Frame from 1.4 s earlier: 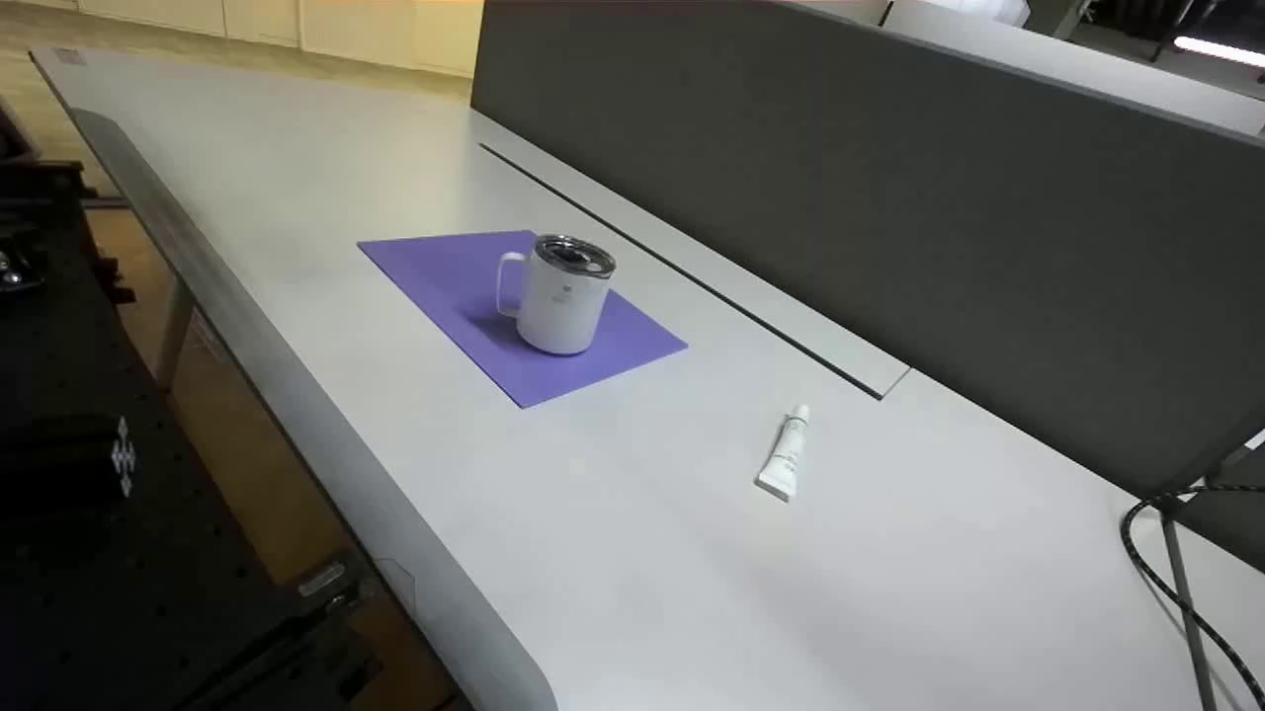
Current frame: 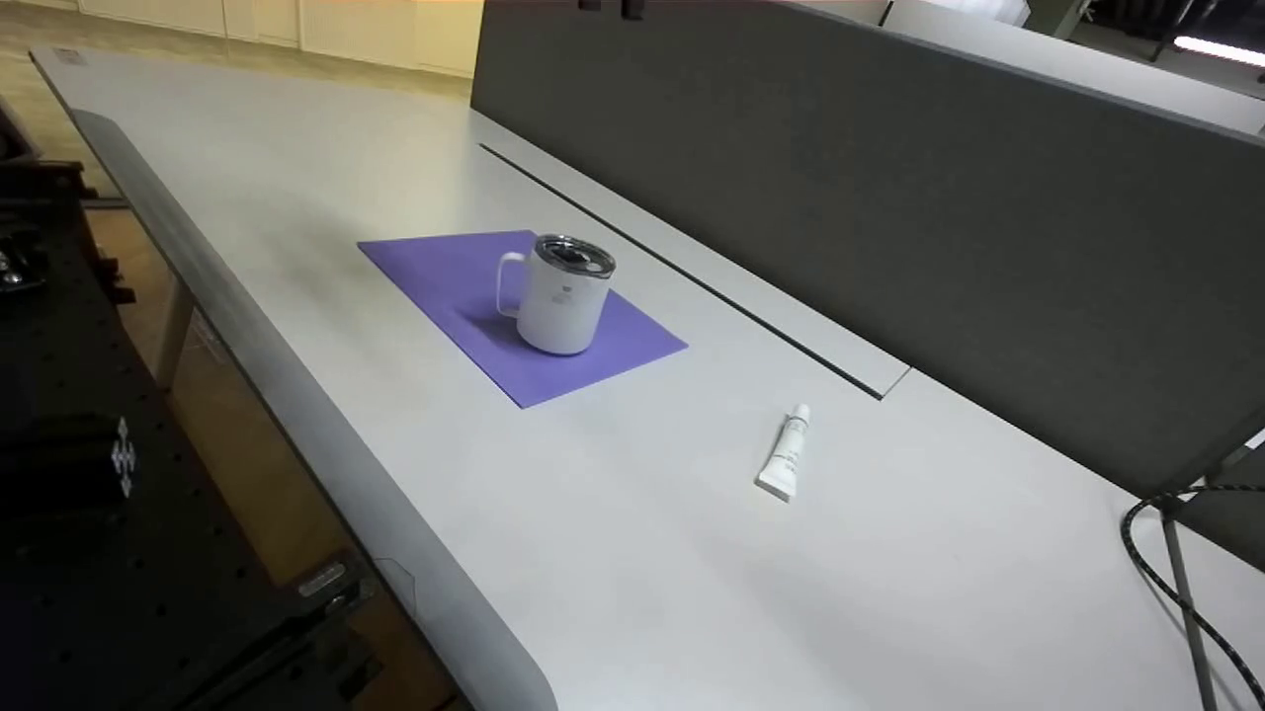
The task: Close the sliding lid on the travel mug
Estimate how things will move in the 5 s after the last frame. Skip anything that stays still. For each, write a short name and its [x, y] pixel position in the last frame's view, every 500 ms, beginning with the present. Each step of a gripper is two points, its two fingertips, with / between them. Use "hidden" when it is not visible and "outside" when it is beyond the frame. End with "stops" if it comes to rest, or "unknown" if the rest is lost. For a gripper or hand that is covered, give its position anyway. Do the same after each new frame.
black robot gripper: [589, 8]/[632, 18] [624, 112]/[638, 114] [603, 160]/[615, 162] [593, 191]/[605, 195] [579, 243]/[591, 245] [572, 256]/[584, 258] [567, 255]/[579, 257] [568, 255]/[580, 257] [585, 231]/[601, 237] [588, 200]/[623, 218] [581, 184]/[632, 211]

